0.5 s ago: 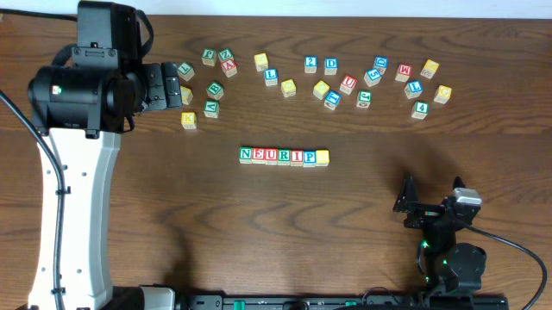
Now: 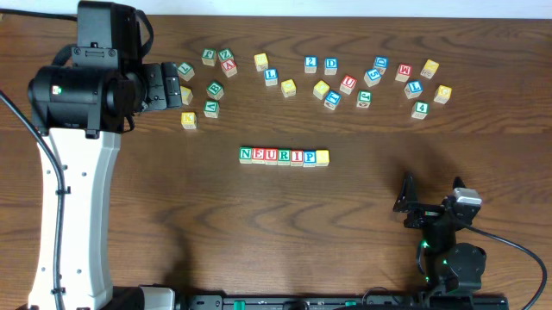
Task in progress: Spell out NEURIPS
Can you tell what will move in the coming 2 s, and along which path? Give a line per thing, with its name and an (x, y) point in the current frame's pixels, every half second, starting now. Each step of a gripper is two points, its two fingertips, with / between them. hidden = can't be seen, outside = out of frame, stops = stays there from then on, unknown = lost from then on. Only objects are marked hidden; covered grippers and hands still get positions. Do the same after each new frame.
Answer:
robot's left gripper: (109, 88)/(166, 86) (84, 86)/(145, 75) (109, 169)/(160, 160) (123, 185)/(171, 178) (124, 185)/(171, 178)

